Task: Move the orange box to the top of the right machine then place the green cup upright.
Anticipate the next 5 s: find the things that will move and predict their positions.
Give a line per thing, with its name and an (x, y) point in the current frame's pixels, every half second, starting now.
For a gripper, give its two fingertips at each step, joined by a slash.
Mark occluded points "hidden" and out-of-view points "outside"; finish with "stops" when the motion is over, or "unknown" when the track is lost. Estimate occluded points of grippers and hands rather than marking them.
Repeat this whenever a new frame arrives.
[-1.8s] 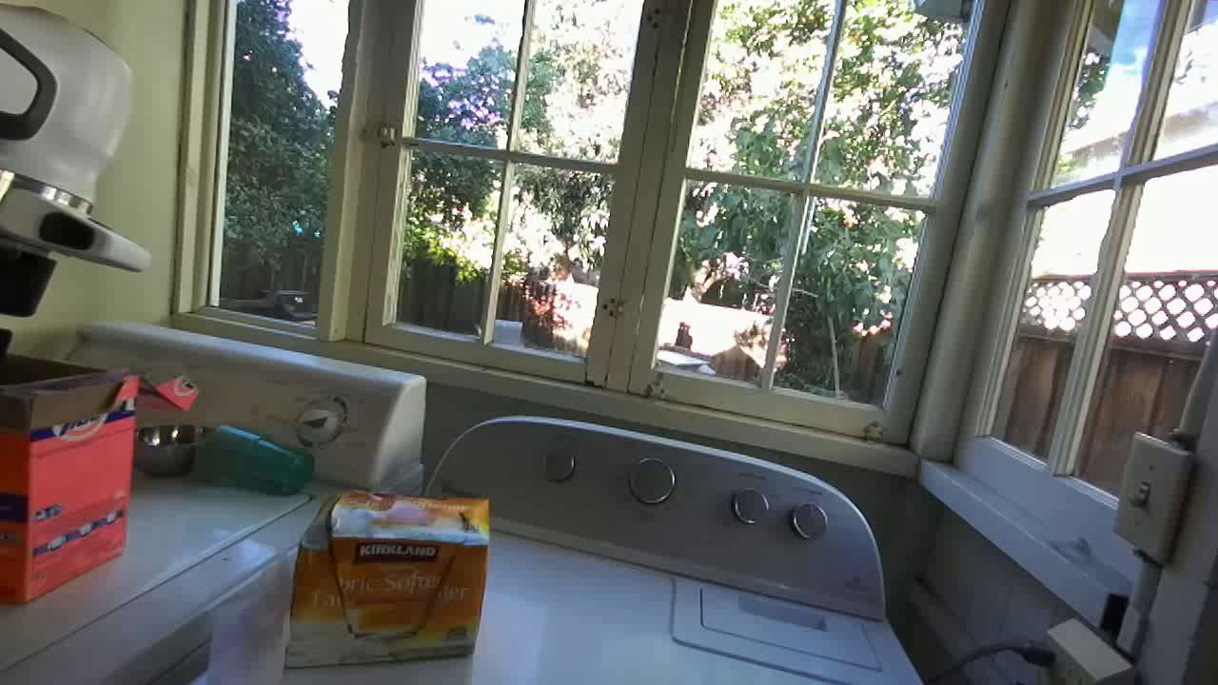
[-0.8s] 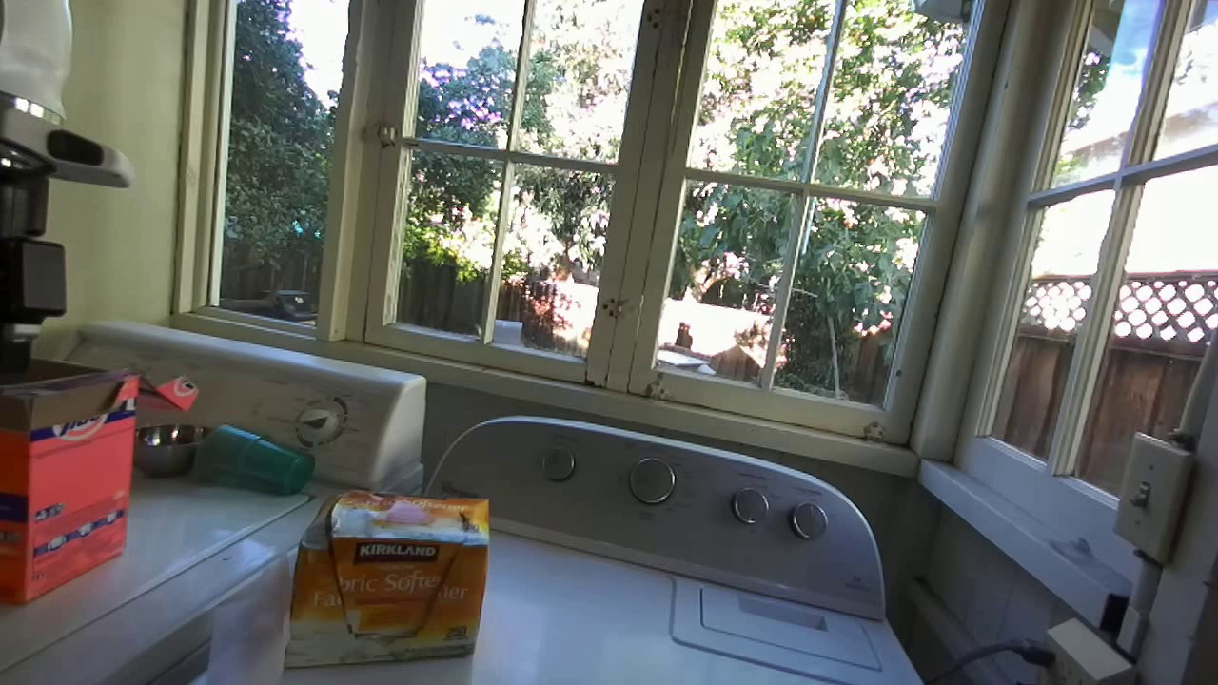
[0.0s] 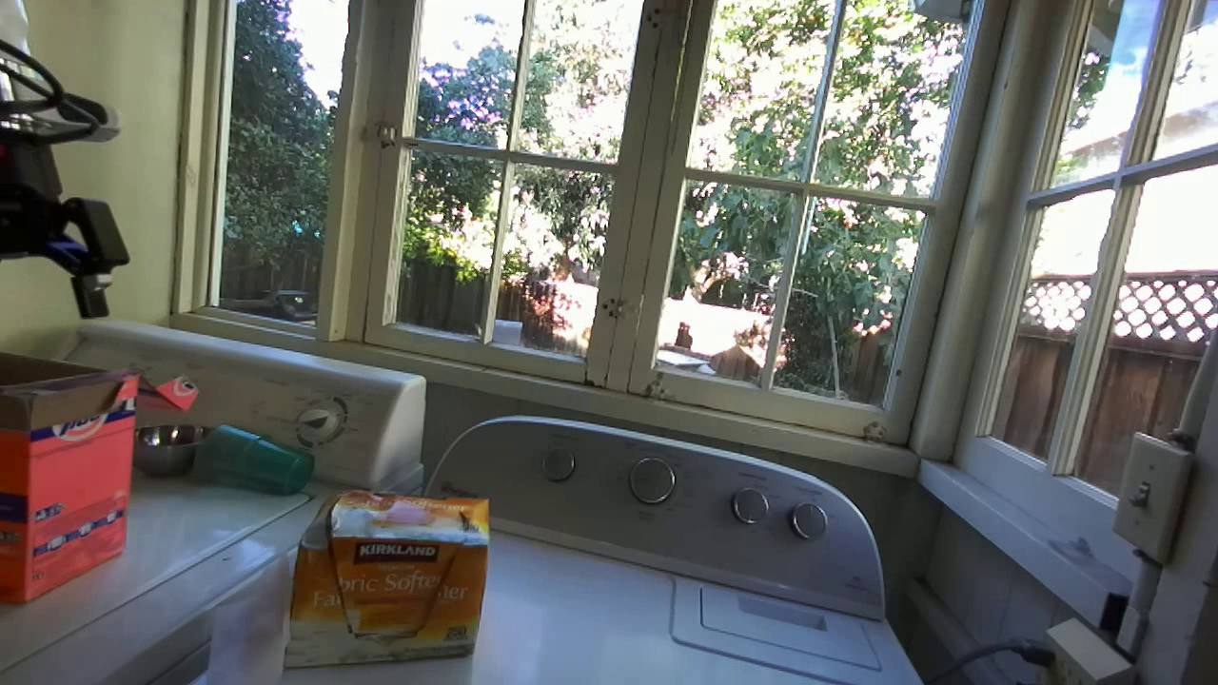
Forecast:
gripper: (90, 319)/outside (144, 240)/(46, 261) (118, 259)/(23, 281) (115, 268)/(21, 292) (90, 308)/outside (83, 342)/outside (81, 383)/(14, 406) (79, 391)/(61, 397) (59, 392)/(56, 393) (62, 391)/(58, 392) (70, 379)/(66, 380)

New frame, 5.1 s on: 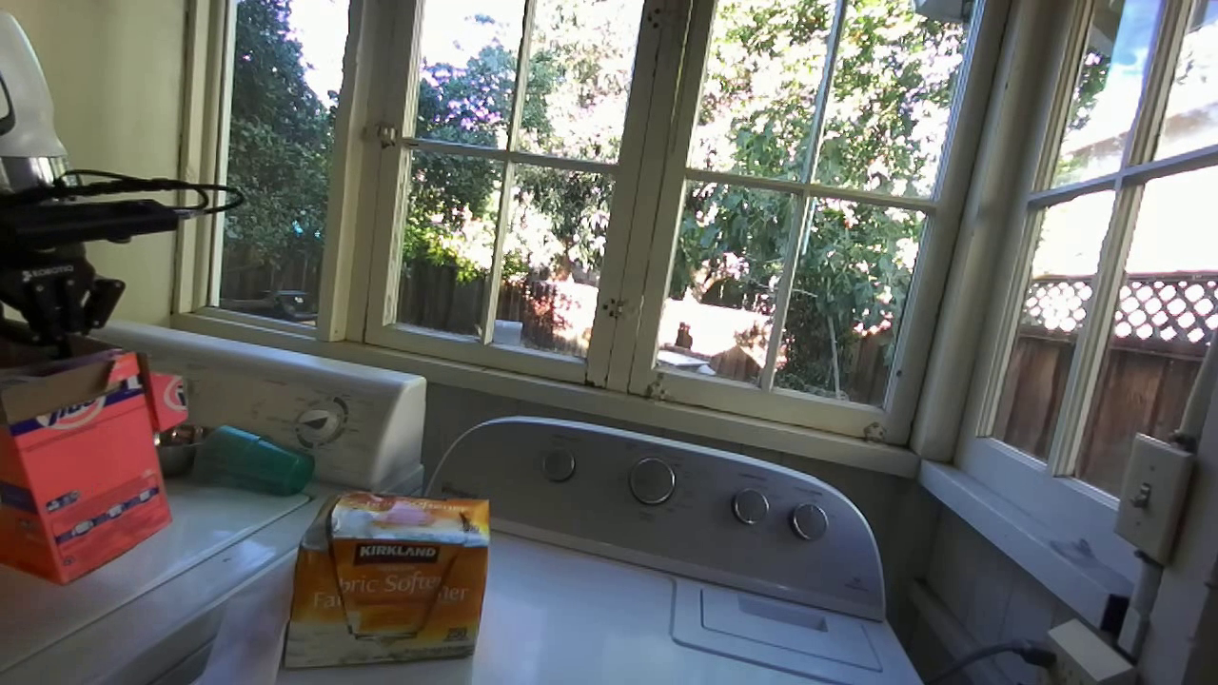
orange Tide box: (69, 459) (127, 448) (184, 437) (321, 393) (367, 380) (380, 421) (414, 434) (430, 452) (440, 469) (456, 481) (471, 494)
gripper: (74, 370)/(71, 372) (76, 359)/(73, 360) (214, 368)/(211, 369) (362, 325)/(360, 326) (389, 317)/(388, 319) (413, 374)/(412, 376) (453, 376)/(452, 377) (458, 388)/(456, 389) (469, 424)/(468, 425) (487, 432)/(486, 433) (511, 399)/(494, 417)

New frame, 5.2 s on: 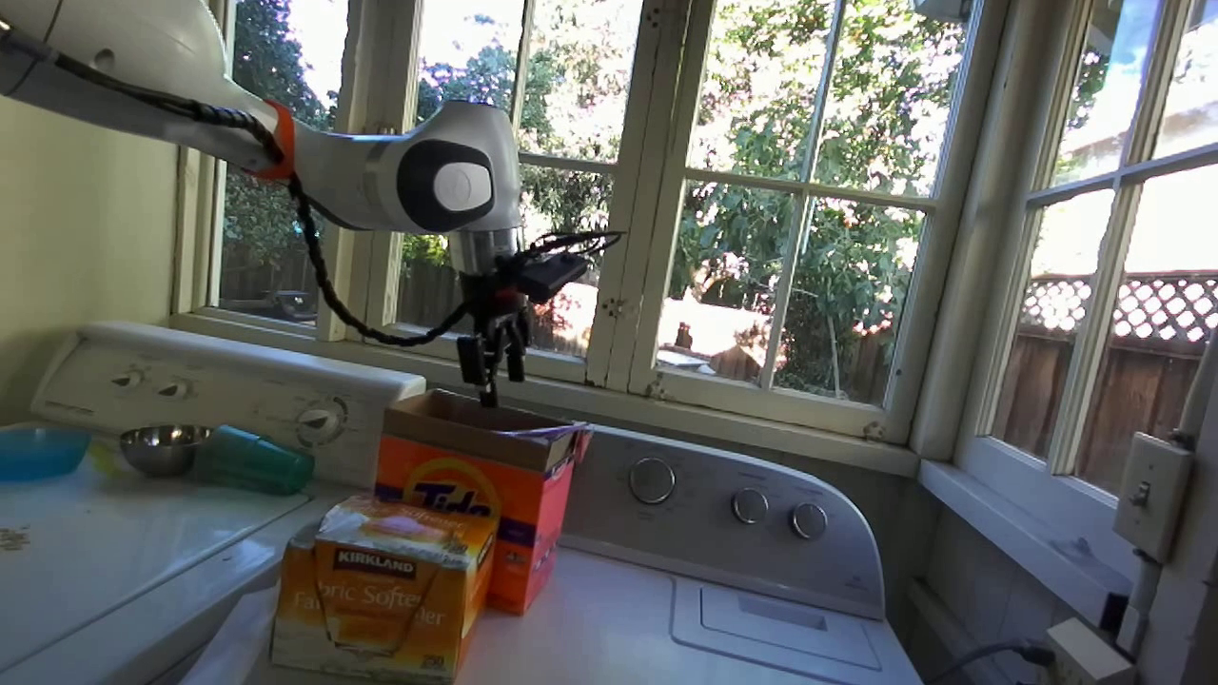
gripper: (516, 385)/(491, 408) (493, 385)/(445, 408) (378, 345)/(303, 354) (309, 325)/(223, 327) (255, 308)/(165, 299) (183, 315)/(85, 299) (159, 323)/(65, 305) (139, 345)/(64, 330) (162, 368)/(85, 368) (153, 377)/(84, 386) (167, 378)/(95, 384)

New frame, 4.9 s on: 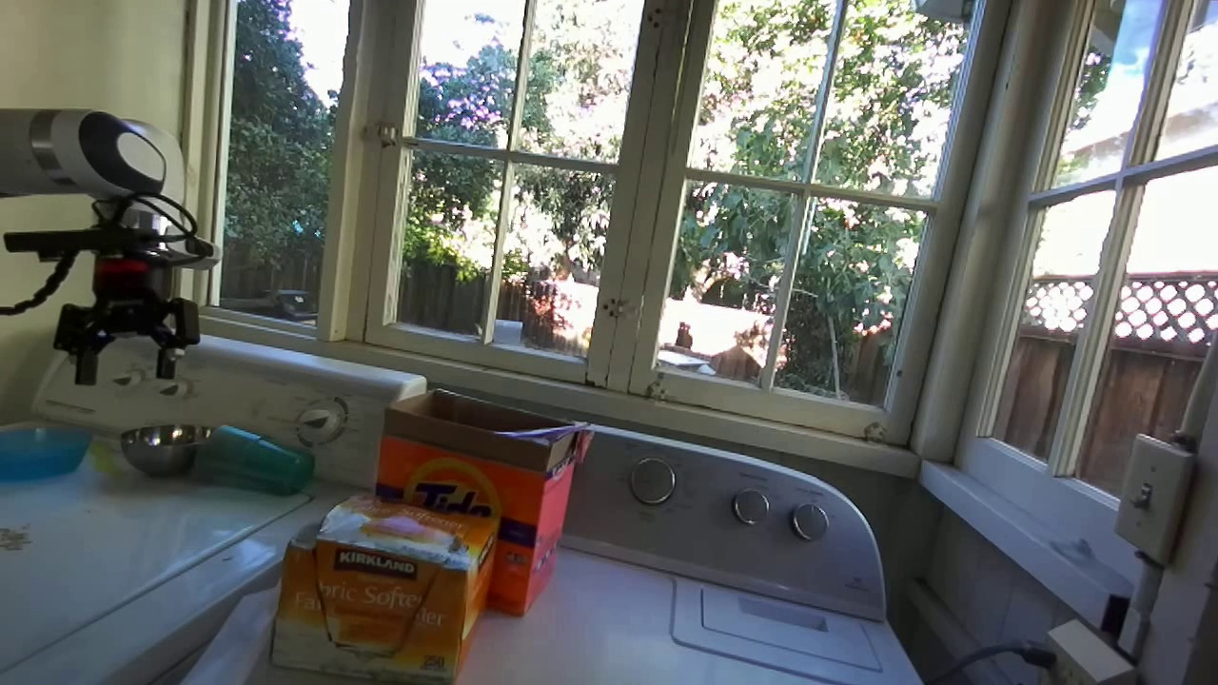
gripper: (162, 380)/(88, 385) (160, 389)/(106, 398) (185, 402)/(131, 417) (204, 395)/(137, 412) (214, 388)/(150, 409) (248, 390)/(186, 410) (233, 403)/(167, 416) (205, 408)/(137, 417) (199, 409)/(131, 416) (191, 419)/(141, 425) (201, 441)/(166, 446)

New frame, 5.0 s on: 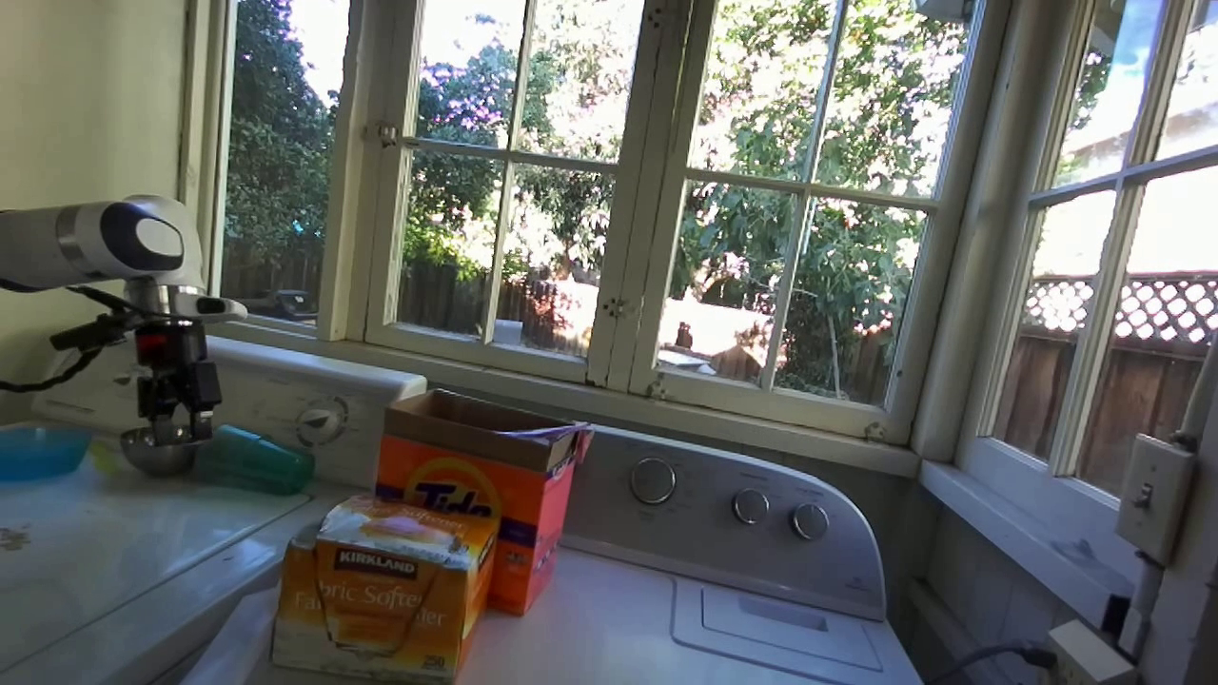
green plastic cup: (253, 460) (253, 460) (253, 460) (253, 460) (253, 460) (254, 460) (260, 460) (265, 453) (259, 435) (259, 435) (228, 428)
gripper: (201, 441)/(166, 446) (229, 437)/(190, 440) (241, 438)/(195, 445) (251, 426)/(202, 442) (255, 424)/(207, 441) (260, 442)/(211, 460) (273, 438)/(242, 455) (270, 433)/(260, 438) (270, 410)/(266, 412) (284, 424)/(280, 424) (251, 429)/(247, 427)

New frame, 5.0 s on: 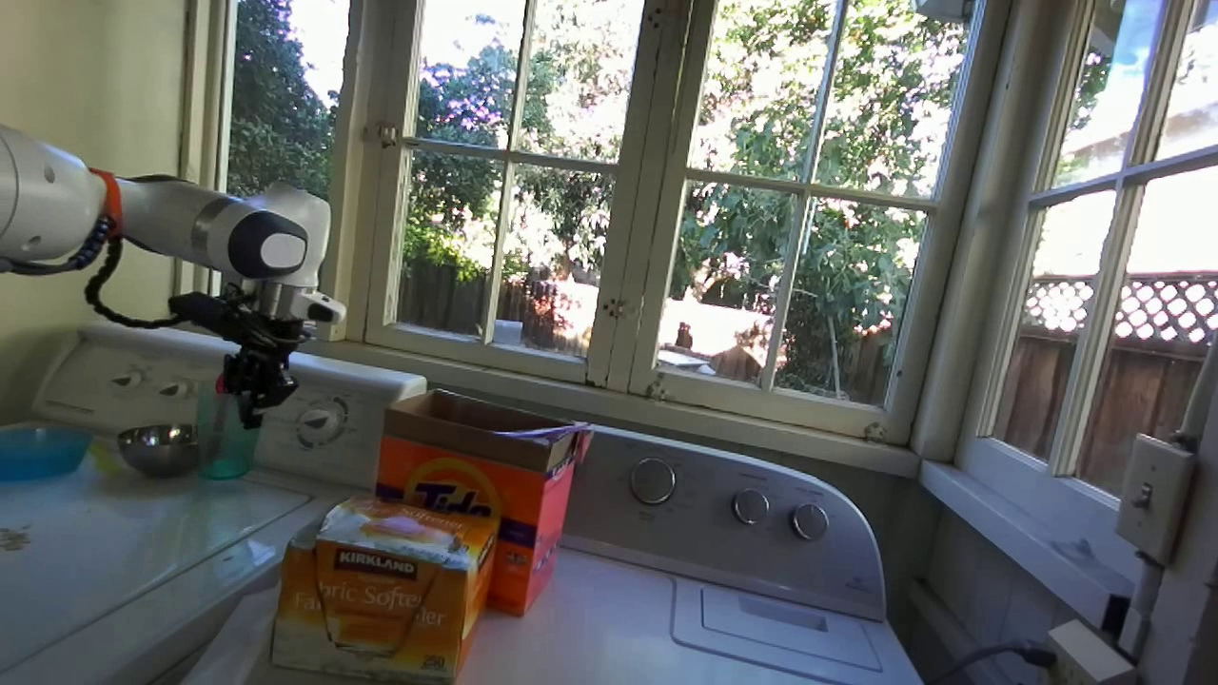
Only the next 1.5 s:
green plastic cup: (228, 428) (211, 433) (204, 447) (204, 452)
gripper: (251, 429)/(247, 427) (234, 437)/(231, 435) (231, 445)/(227, 443) (236, 444)/(211, 435)

